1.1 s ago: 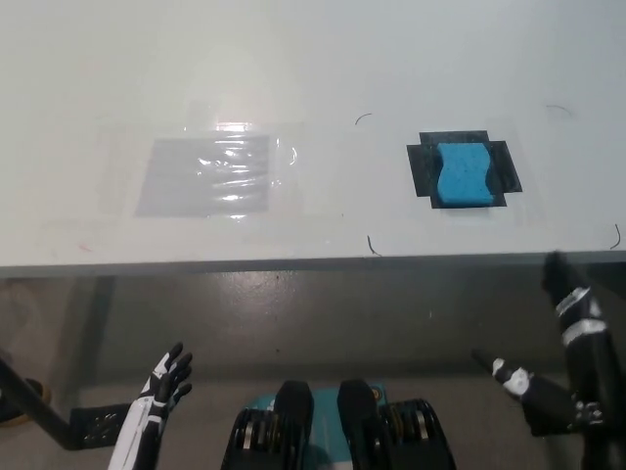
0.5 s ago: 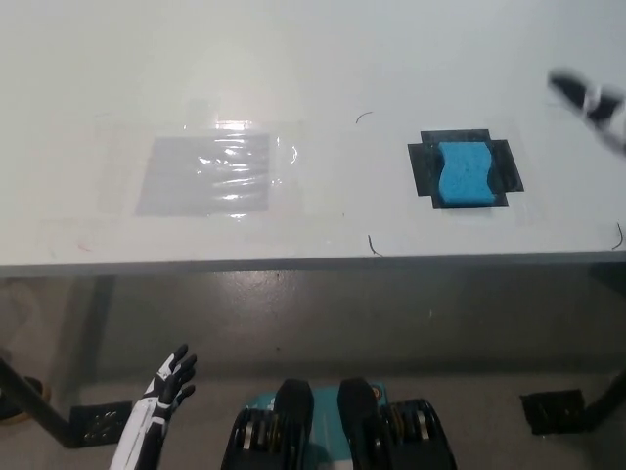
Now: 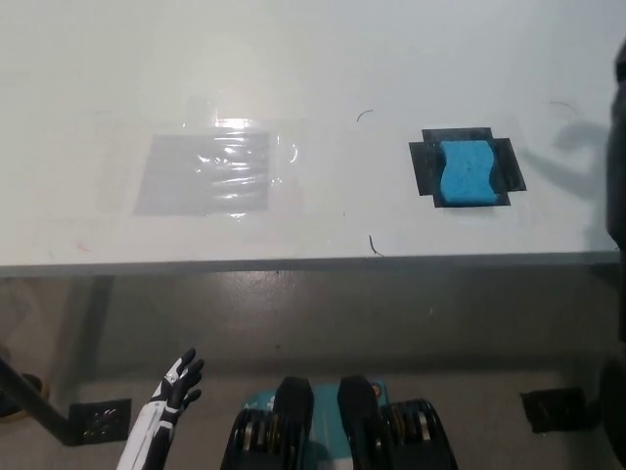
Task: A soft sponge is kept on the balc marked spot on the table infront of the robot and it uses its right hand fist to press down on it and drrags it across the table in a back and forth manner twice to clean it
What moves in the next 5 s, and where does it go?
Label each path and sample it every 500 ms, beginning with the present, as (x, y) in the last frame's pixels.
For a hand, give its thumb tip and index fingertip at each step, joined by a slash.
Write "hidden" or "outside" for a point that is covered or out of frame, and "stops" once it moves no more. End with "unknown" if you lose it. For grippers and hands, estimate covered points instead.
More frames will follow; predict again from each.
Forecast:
blue sponge: (467, 173) (467, 173) (467, 173) (472, 181) (468, 183) (334, 208) (268, 232) (429, 199) (564, 185) hidden (573, 186)
left robot hand: (200, 393)/(194, 350) (201, 392)/(195, 350) (199, 389)/(194, 348) (198, 392)/(193, 352) (199, 392)/(195, 352) (192, 382)/(187, 344) (184, 374)/(177, 336) (185, 376)/(179, 339) (186, 378)/(180, 340) (188, 377)/(183, 340) (194, 377)/(190, 339)
right robot hand: outside (447, 0)/(533, 0) (407, 107)/(461, 96) (416, 143)/(448, 136) (412, 146)/(446, 141) (272, 178)/(323, 166) (202, 210)/(254, 193) (371, 169)/(420, 159) (519, 149)/(565, 145) outside (529, 141)/(582, 146)

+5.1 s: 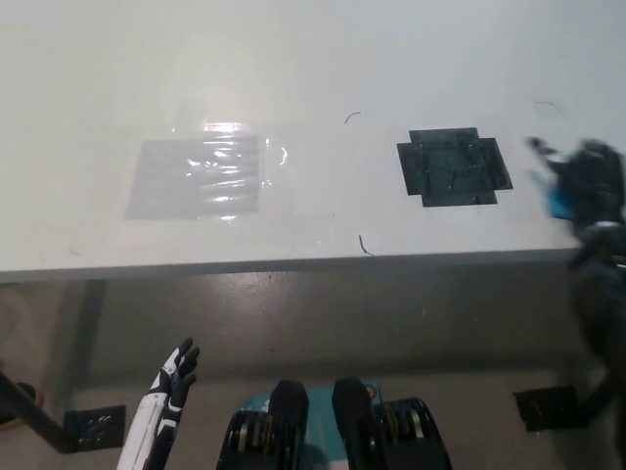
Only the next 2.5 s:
blue sponge: (573, 186) (466, 184) stops
left robot hand: (195, 377)/(191, 339) (195, 384)/(192, 346) (195, 388)/(193, 349) (195, 393)/(193, 353) (196, 399)/(194, 359) (199, 389)/(197, 350)
right robot hand: (529, 141)/(582, 146) (431, 148)/(463, 143) (431, 140)/(475, 117) (459, 143)/(523, 87) (473, 308)/(539, 234) (443, 420)/(502, 332)

